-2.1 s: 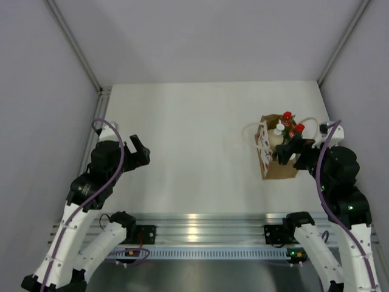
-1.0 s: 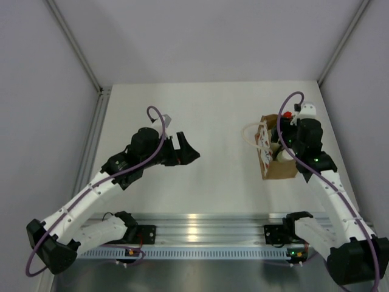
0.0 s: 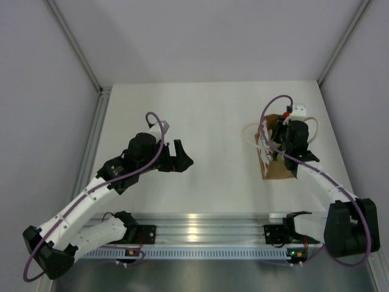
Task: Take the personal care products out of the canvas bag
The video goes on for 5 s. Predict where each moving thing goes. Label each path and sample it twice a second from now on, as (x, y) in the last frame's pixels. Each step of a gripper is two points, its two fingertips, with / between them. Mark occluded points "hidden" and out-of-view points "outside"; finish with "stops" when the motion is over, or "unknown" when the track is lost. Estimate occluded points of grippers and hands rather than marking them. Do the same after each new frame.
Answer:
cream pump bottle: (275, 139) (275, 139) (275, 139) (275, 139) (275, 138) (277, 135) (279, 130) (281, 123) (277, 116) (255, 114) (224, 117)
robot's left gripper: (174, 160)/(192, 162) (169, 162)/(188, 163) (163, 162)/(183, 164) (157, 161)/(178, 163) (154, 162)/(175, 164) (153, 162)/(174, 163) (152, 161)/(174, 163) (149, 160)/(171, 161) (148, 160)/(170, 160) stops
robot's right gripper: (275, 127)/(280, 128) (274, 127)/(280, 127) (275, 126)/(281, 127) (275, 126)/(281, 126) (275, 124)/(281, 124) (276, 122)/(283, 122) (279, 112)/(285, 112) (281, 100)/(288, 100) (279, 88)/(287, 88) (244, 86)/(250, 84) (213, 96)/(219, 94)

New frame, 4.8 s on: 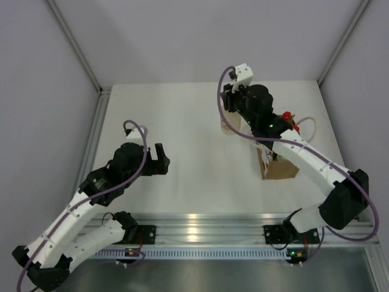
cream pump bottle: (231, 117) (209, 117) (203, 122) stops
robot's left gripper: (146, 160)/(168, 160) (146, 160)/(168, 160) (146, 160)/(168, 160) (150, 161)/(172, 161) (197, 151)/(216, 152) (229, 147)/(248, 149) (227, 154)/(245, 157) (223, 158)/(241, 161) (223, 159)/(241, 162) (222, 159)/(240, 162) (221, 161)/(239, 165)
robot's right gripper: (221, 93)/(227, 90) (201, 99)/(206, 97) (195, 108)/(200, 106) (193, 98)/(208, 91) (273, 91)/(296, 94) (290, 121)/(310, 126) (287, 132)/(301, 135) (288, 129)/(299, 131) (289, 128)/(298, 130) stops

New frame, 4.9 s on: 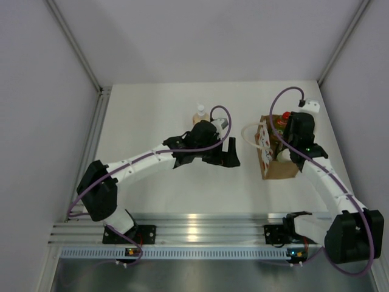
dark green bottle with red cap: (288, 142) (288, 142) (288, 142) (287, 139) (284, 133) (280, 123) (267, 113) (245, 112) (231, 120) (229, 132) (226, 132)
robot's left gripper: (221, 161)/(239, 164) (219, 161)/(237, 164) (213, 156)/(232, 159) (210, 157)/(229, 161) (205, 154)/(225, 158) (199, 152)/(219, 155) (194, 151)/(214, 154) (188, 155)/(208, 158) stops
robot's right gripper: (292, 126)/(298, 128) (291, 125)/(298, 126) (292, 124)/(299, 125) (290, 122)/(297, 124) (289, 111)/(296, 112) (289, 96)/(296, 97) (275, 86)/(282, 87) (242, 83)/(249, 82) (232, 96)/(238, 96) (228, 112)/(233, 112) (219, 109)/(233, 109)

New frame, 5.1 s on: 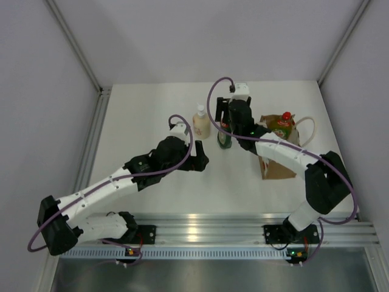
yellow bottle with red cap: (281, 130) (281, 130) (281, 130) (280, 132) (280, 133) (280, 133) (280, 125) (272, 111) (235, 111) (195, 119) (173, 123)
robot's left gripper: (187, 157)/(208, 160) (197, 158)/(217, 160) (196, 157)/(216, 160) (180, 158)/(201, 163) (170, 160)/(191, 166) (166, 161)/(188, 166) (149, 158)/(173, 162) (141, 156)/(166, 158) (135, 155)/(159, 154) (130, 155)/(155, 152) (130, 155)/(154, 152)
robot's right gripper: (218, 109)/(235, 108) (261, 91)/(279, 93) (283, 105)/(296, 107) (282, 111)/(291, 113) (283, 113)/(289, 114) (283, 113)/(289, 114) (285, 105)/(291, 105) (278, 83)/(285, 83) (230, 85)/(237, 83) (185, 96)/(191, 93) (160, 104)/(165, 101)

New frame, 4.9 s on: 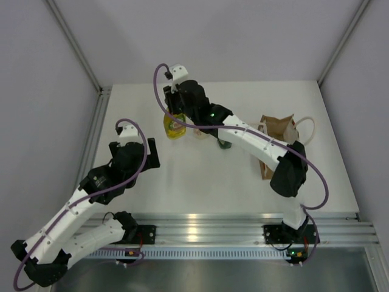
yellow bottle with red cap: (174, 122) (167, 127) stops
robot's left gripper: (130, 155)/(155, 152) (129, 155)/(153, 152) (129, 155)/(154, 153) (142, 157)/(165, 157) (186, 147)/(206, 148) (208, 150)/(228, 153) (203, 155)/(223, 158) (201, 154)/(221, 158) (199, 154)/(219, 158) (197, 153)/(218, 157) (195, 152)/(215, 156)
robot's right gripper: (165, 101)/(171, 98) (156, 112)/(160, 109) (147, 108)/(160, 100) (203, 97)/(222, 91) (282, 137)/(303, 142) (277, 155)/(294, 159) (276, 152)/(295, 157) (279, 151)/(296, 155) (280, 153)/(298, 158) (279, 159)/(294, 162) (278, 154)/(294, 157)

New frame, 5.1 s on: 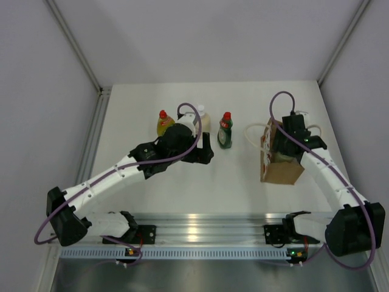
pale green bottle with white cap: (284, 156) (284, 144) (286, 126) (239, 129) (205, 148) (200, 154) stops
robot's left gripper: (192, 151)/(213, 154) (185, 149)/(207, 151) (175, 145)/(197, 145) (160, 144)/(184, 142) (144, 148)/(167, 146) (144, 156)/(168, 157) (145, 157)/(168, 158) (129, 154)/(152, 149) (105, 153)/(130, 144) (94, 160)/(120, 151) (99, 162)/(124, 154)
robot's right gripper: (278, 148)/(294, 152) (281, 133)/(298, 136) (282, 111)/(301, 113) (226, 121)/(243, 116) (194, 142)/(208, 134) (190, 149)/(203, 142) (185, 150)/(201, 141) (210, 127)/(233, 120) (276, 136)/(304, 137) (291, 149)/(319, 151) (291, 152)/(320, 155)

